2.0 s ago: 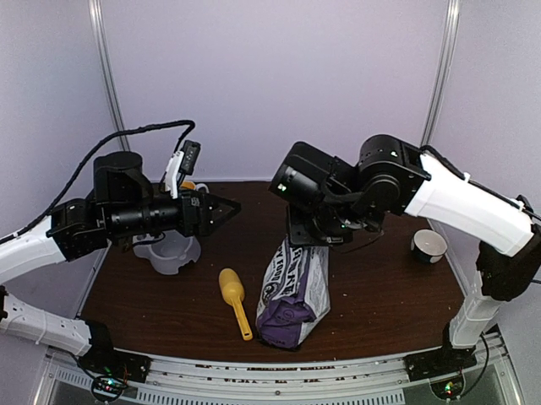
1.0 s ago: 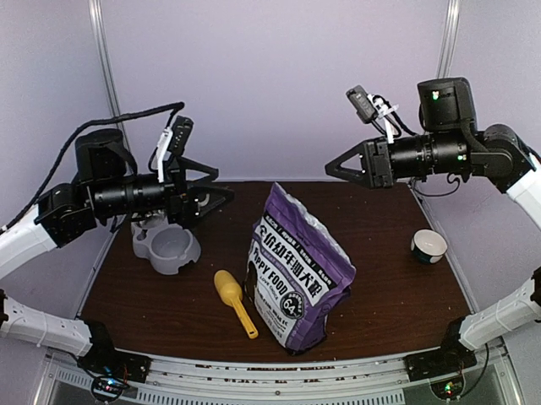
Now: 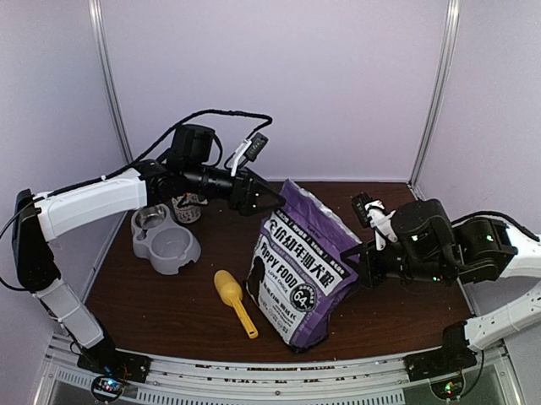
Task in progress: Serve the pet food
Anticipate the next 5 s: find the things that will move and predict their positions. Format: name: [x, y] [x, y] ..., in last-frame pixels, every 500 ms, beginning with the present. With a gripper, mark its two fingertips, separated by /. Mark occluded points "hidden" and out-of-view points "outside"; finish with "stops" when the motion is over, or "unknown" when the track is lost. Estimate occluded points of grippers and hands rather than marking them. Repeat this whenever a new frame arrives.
purple puppy food bag: [302, 266] [311, 257] [315, 256] [313, 259] [313, 264] [311, 268] [308, 268] [305, 268] stops
left gripper: [284, 199]/[284, 203] [288, 191]/[294, 212] [283, 142]/[295, 177] [294, 208]/[302, 223] [305, 224]/[310, 234] [310, 233]/[312, 238] [297, 223]/[298, 228] [285, 213]/[285, 217] [275, 204]/[274, 209] [282, 206]/[281, 209] [289, 207]/[288, 210]
right gripper: [341, 254]/[342, 258] [353, 230]/[354, 234] [353, 229]/[355, 232] [349, 222]/[352, 228] [341, 194]/[349, 206] [333, 176]/[343, 191] [319, 183]/[327, 194] [306, 189]/[312, 197] [295, 195]/[299, 200] [296, 199]/[299, 203] [298, 203]/[300, 207]

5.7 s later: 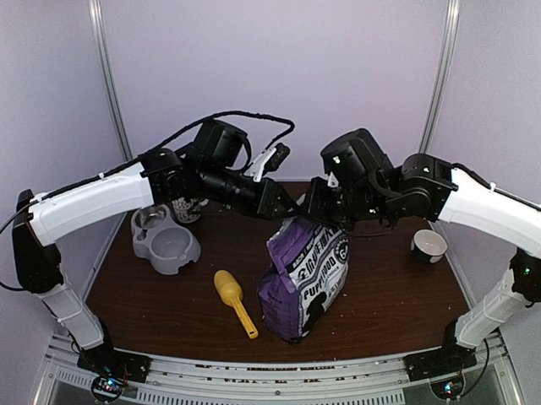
left gripper: [299, 208]/[298, 212] [307, 216]/[305, 219] [315, 223]/[313, 227] [316, 222]/[314, 226] [310, 211]/[309, 215] [315, 215]/[314, 219] stops
right gripper: [299, 208]/[302, 213] [307, 215]/[310, 220] [316, 222]/[318, 227] [328, 232]/[331, 237] [347, 239]/[349, 244] [338, 212]/[341, 217] [325, 212]/[328, 218] [318, 214]/[321, 220] [316, 214]/[319, 219] [314, 214]/[317, 219] [318, 225]/[321, 230]

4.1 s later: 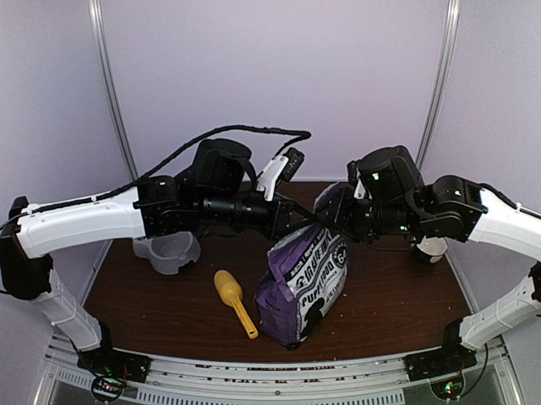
left gripper: [316, 217]/[314, 220] [315, 217]/[314, 220] [314, 217]/[312, 221] [311, 218]/[309, 221] [306, 216]/[304, 220] [306, 216]/[304, 220] [304, 214]/[302, 219] [287, 206]/[285, 210] [296, 199]/[297, 207] [292, 193]/[299, 209] [285, 206]/[290, 221]
right gripper: [315, 214]/[319, 219] [314, 213]/[317, 219] [319, 228]/[322, 233] [327, 246]/[330, 252] [334, 212]/[336, 216] [313, 214]/[316, 218] [312, 219]/[315, 223] [345, 224]/[346, 228] [348, 218]/[349, 222] [331, 210]/[334, 213] [312, 203]/[320, 195]

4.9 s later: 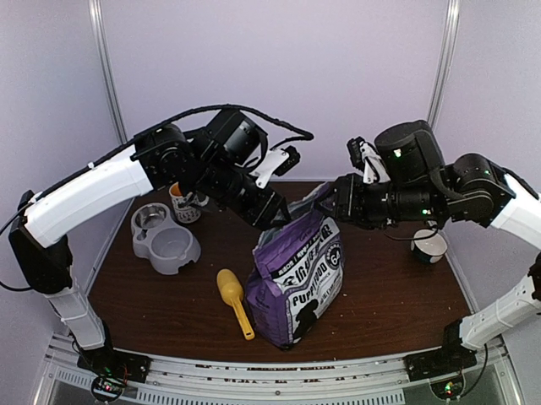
purple puppy food bag: [298, 270] [297, 272] [298, 275] [300, 277] [299, 277] [300, 262] [301, 249] [303, 246] stops
left gripper: [286, 206]/[290, 222] [286, 208]/[291, 220] [294, 214]/[299, 223] [300, 219]/[304, 225] [302, 219]/[304, 225] [295, 199]/[295, 205] [285, 179]/[283, 185] [255, 167]/[254, 171] [241, 204]/[245, 204] [239, 284]/[254, 278] [236, 315]/[261, 308]
right gripper: [314, 202]/[321, 196] [301, 206]/[310, 196] [295, 220]/[304, 208] [294, 241]/[305, 219] [297, 236]/[303, 224] [316, 219]/[321, 216] [335, 203]/[337, 207] [348, 189]/[350, 193] [358, 200]/[360, 203] [368, 230]/[369, 234] [365, 247]/[367, 251]

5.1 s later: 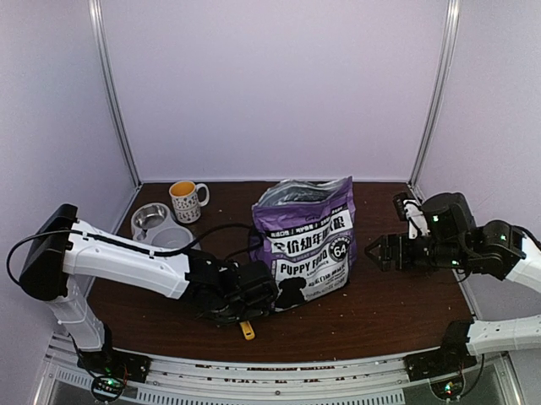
yellow plastic scoop: [234, 300] [236, 299] [237, 298] [232, 293] [192, 229] [223, 194] [264, 188] [287, 220] [292, 221] stops
left gripper: [235, 317]/[262, 311] [237, 316]/[255, 312] [239, 316]/[248, 314] [230, 313]/[238, 312] [199, 253]/[198, 249] [220, 226]/[217, 221] [245, 229]/[243, 222] [253, 271]/[253, 260] [256, 276]/[256, 263] stops
right gripper: [364, 249]/[366, 252] [364, 249]/[365, 252] [363, 249]/[364, 252] [363, 247]/[364, 250] [370, 218]/[371, 221] [372, 186]/[373, 196] [367, 157]/[369, 178] [354, 144]/[357, 177] [351, 146]/[358, 179] [354, 145]/[364, 174] [352, 151]/[362, 171]

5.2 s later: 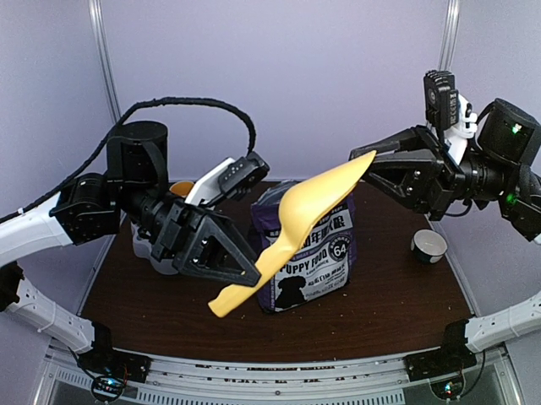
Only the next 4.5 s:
yellow plastic scoop: [294, 225] [295, 211] [302, 197] [312, 174] [315, 163] [317, 165] [318, 167] [277, 136] [221, 138] [222, 161]
left gripper: [258, 281]/[259, 267] [244, 255]/[252, 237] [234, 208]/[247, 208] [254, 187]/[245, 182] [272, 189]/[255, 171] [275, 185]/[265, 174] [278, 187]/[270, 178] [245, 153]/[242, 148] [193, 149]/[191, 145] [189, 171]/[186, 168]
right gripper: [351, 154]/[362, 170] [353, 157]/[357, 167] [358, 165]/[356, 171] [368, 161]/[365, 166] [372, 153]/[369, 158] [372, 153]/[369, 158] [372, 154]/[369, 159] [373, 180]/[374, 184] [320, 200]/[329, 194] [300, 195]/[307, 186]

